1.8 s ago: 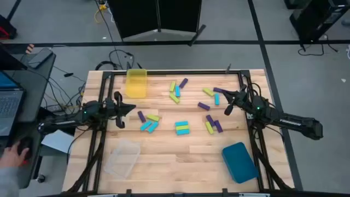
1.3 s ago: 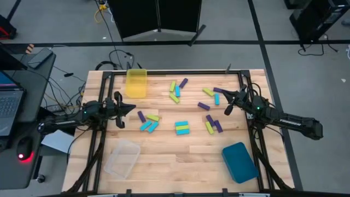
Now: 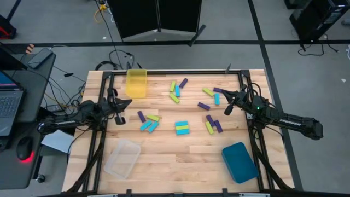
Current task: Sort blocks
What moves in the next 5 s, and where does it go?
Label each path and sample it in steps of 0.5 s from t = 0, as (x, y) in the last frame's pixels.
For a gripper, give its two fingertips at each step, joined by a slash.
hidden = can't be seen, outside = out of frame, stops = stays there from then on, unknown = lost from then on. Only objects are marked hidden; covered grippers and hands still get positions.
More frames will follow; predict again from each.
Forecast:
robot's left gripper: (132, 101)/(132, 101) (136, 107)/(136, 107) (146, 114)/(146, 115) (144, 122)/(144, 122) (143, 128)/(144, 129) (142, 125)/(145, 131) stops

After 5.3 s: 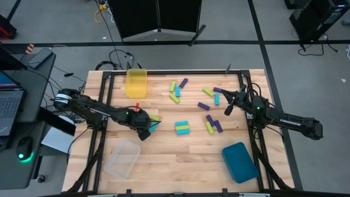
cyan block: (146, 125) (153, 124) (172, 120) (187, 118) (195, 116) (196, 111) (200, 107) (202, 107) (202, 106) (202, 106) hidden
robot's left gripper: (142, 126)/(143, 129) (145, 124)/(147, 127) (169, 121)/(171, 123) (185, 118)/(185, 121) (193, 116)/(192, 119) (196, 110)/(196, 114) (199, 107)/(199, 111) (201, 107)/(201, 111) (201, 107)/(201, 111) (200, 103)/(200, 111) (199, 100)/(199, 108)
robot's right gripper: (221, 91)/(222, 90) (221, 91)/(222, 90) (221, 91)/(222, 90) (222, 89)/(222, 89) (226, 92)/(226, 91) (215, 104)/(215, 101) (208, 108)/(208, 99) (202, 108)/(203, 98) (199, 105)/(200, 101) (201, 105)/(201, 101) (208, 121)/(209, 117)

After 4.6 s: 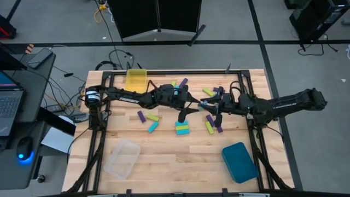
cyan block: (202, 106) hidden hidden hidden hidden (238, 160) stops
robot's left gripper: (200, 102)/(199, 110) (199, 100)/(199, 108) (200, 98)/(200, 107) (200, 98)/(200, 107) (200, 98)/(199, 107) (199, 99)/(199, 108) (195, 100)/(195, 106) (189, 105)/(189, 107) (186, 105)/(186, 105) (170, 107)/(170, 108) (168, 113)/(167, 115)
robot's right gripper: (200, 106)/(200, 101) (212, 128)/(213, 124) (227, 152)/(230, 149) (232, 158)/(235, 156) (232, 158)/(236, 156) (234, 160)/(241, 154) (232, 146)/(235, 142) (209, 125)/(209, 124) (203, 116)/(203, 116) (202, 110)/(203, 109) (204, 109)/(207, 104)

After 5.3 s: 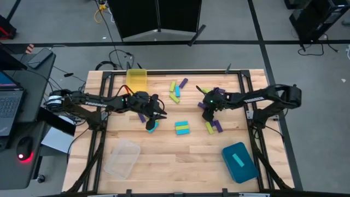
purple block: (204, 106) (199, 108) (196, 110) (194, 112) (192, 114) (191, 114) (190, 113) (184, 99) (157, 83) (141, 80) (137, 83)
robot's left gripper: (167, 114)/(167, 118) (168, 113)/(168, 117) (173, 114)/(174, 115) (179, 112)/(181, 114) (184, 111)/(186, 113) (185, 112)/(186, 113) (185, 110)/(185, 111) (178, 96)/(179, 97) (154, 83)/(155, 84) (139, 81)/(141, 81) (136, 83)/(137, 83)
robot's right gripper: (203, 110)/(206, 105) (201, 110)/(203, 107) (190, 114)/(191, 110) (188, 117)/(189, 113) (188, 117)/(189, 113) (189, 116)/(189, 112) (188, 117)/(190, 110) (192, 110)/(196, 102) (194, 111)/(198, 102) stops

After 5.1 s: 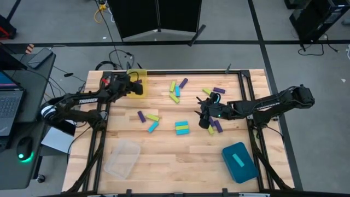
lime green block: (208, 92) (208, 92) (208, 92) (208, 92) (208, 92) (208, 92) (208, 92) (208, 92) (193, 95) (174, 101) (172, 104)
robot's left gripper: (136, 83)/(137, 83) (135, 83)/(138, 84) (136, 81)/(140, 82) (150, 94)/(152, 97) (156, 102)/(157, 106) (160, 107)/(160, 111) (160, 108)/(160, 112) (160, 108)/(161, 112) (161, 108)/(161, 112) (165, 106)/(166, 111) (171, 104)/(173, 112)
robot's right gripper: (195, 111)/(198, 104) (195, 111)/(198, 103) (195, 111)/(198, 103) (194, 111)/(196, 105) (204, 94)/(207, 91) (202, 91)/(207, 87) (204, 93)/(208, 88) (202, 95)/(204, 92) (187, 94)/(188, 90) (170, 103)/(170, 99) (167, 107)/(167, 103)

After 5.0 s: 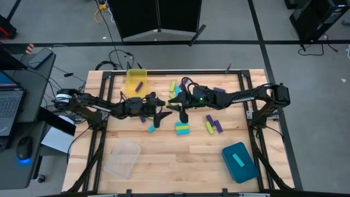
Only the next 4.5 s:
lime green block: (172, 104) (171, 106) (168, 107) (155, 116) (145, 138) hidden hidden hidden hidden hidden
robot's left gripper: (171, 104)/(173, 112) (173, 106)/(173, 112) (172, 107)/(173, 111) (162, 116)/(162, 120) (138, 140)/(138, 145) (126, 145)/(126, 149) stops
robot's right gripper: (167, 107)/(167, 103) (166, 109)/(166, 105) (168, 109)/(168, 102) (181, 106)/(181, 101) (184, 107)/(184, 107) stops

